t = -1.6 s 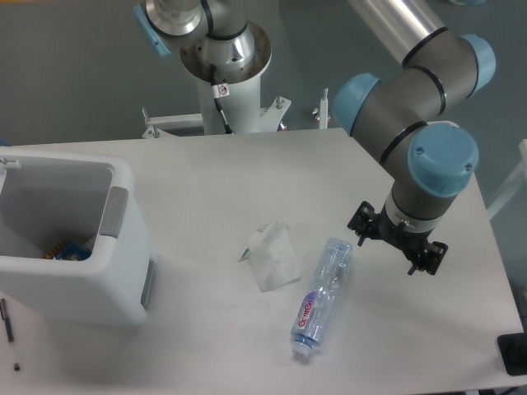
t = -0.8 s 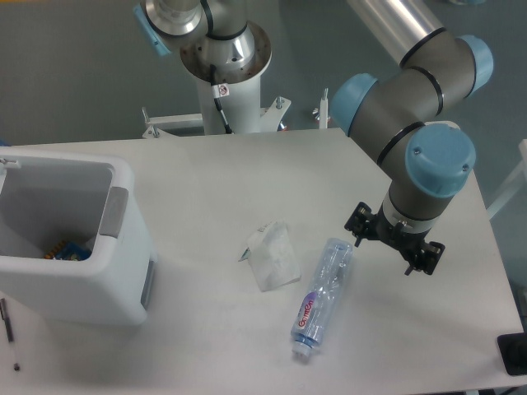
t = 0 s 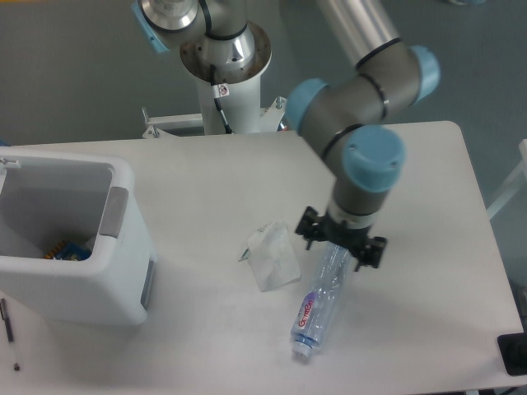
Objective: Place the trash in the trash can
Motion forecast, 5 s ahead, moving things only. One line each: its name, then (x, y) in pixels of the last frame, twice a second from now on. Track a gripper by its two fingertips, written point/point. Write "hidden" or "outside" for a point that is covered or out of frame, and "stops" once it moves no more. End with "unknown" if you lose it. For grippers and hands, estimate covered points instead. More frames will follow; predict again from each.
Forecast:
crumpled white plastic wrapper: (273, 256) (273, 258) (273, 260) (276, 267) (281, 271) (279, 277) (278, 284) (265, 287) (207, 271) (136, 236) (78, 209)
gripper: (356, 265)/(311, 245) (311, 266)/(270, 247) (280, 259)/(255, 247) (268, 254)/(268, 254) (276, 253)/(276, 253) (275, 257)/(275, 257) (279, 270)/(279, 270) (260, 268)/(260, 268) (194, 252)/(194, 252) (130, 211)/(129, 211) (68, 183)/(63, 181)

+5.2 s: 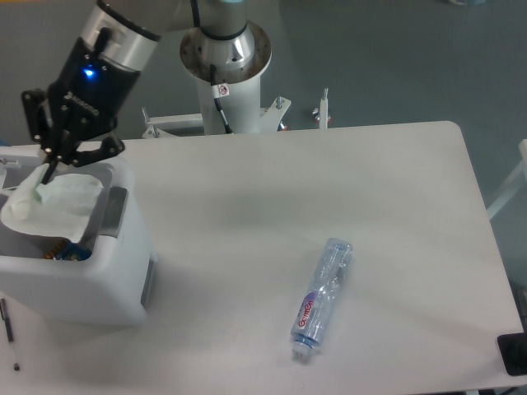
crumpled white plastic wrapper: (53, 204) (70, 231) (78, 244) stops
gripper: (44, 182)/(37, 177) (52, 191)/(5, 161) (113, 200)/(48, 168) (235, 278)/(167, 256) (358, 320)/(296, 308) (382, 333)/(324, 329) (366, 354)/(310, 347) (354, 356)/(301, 346) (335, 357)/(287, 341) (317, 359)/(273, 342) (319, 348)/(279, 332)

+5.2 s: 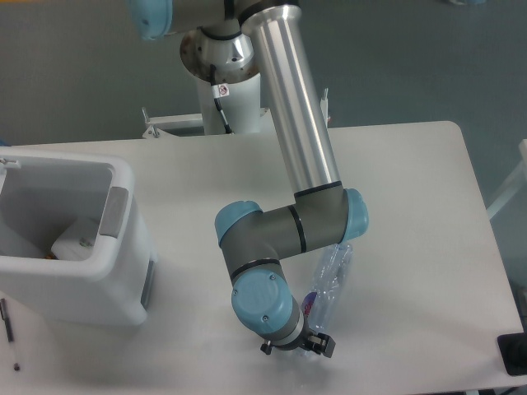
clear plastic water bottle: (322, 296) (322, 296) (322, 296) (320, 295) (314, 296) (305, 299) (293, 301) (281, 302) (214, 275) (147, 248) (104, 232)
gripper: (320, 349)/(279, 333) (321, 354)/(281, 338) (314, 352)/(286, 341) (307, 349)/(295, 344) (303, 350)/(294, 347) (301, 353)/(292, 350) (287, 357)/(277, 353) (273, 342)/(261, 337) (224, 319)/(211, 311) (128, 261)/(114, 249) (50, 218)/(34, 203)

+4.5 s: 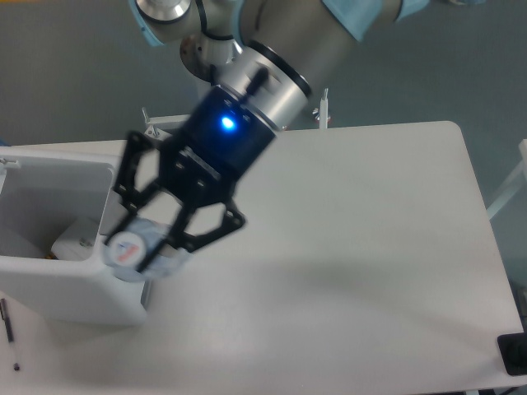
clear plastic water bottle: (147, 248) (104, 232) (61, 216) (42, 212) (73, 223) (102, 219) stops
gripper: (128, 261)/(114, 249) (50, 218)/(34, 203) outside outside (17, 249)/outside (101, 263)/(41, 208) (246, 263)/(179, 217) (328, 276)/(262, 242) (387, 280)/(329, 263) (407, 244)/(359, 218) (411, 248)/(366, 219)

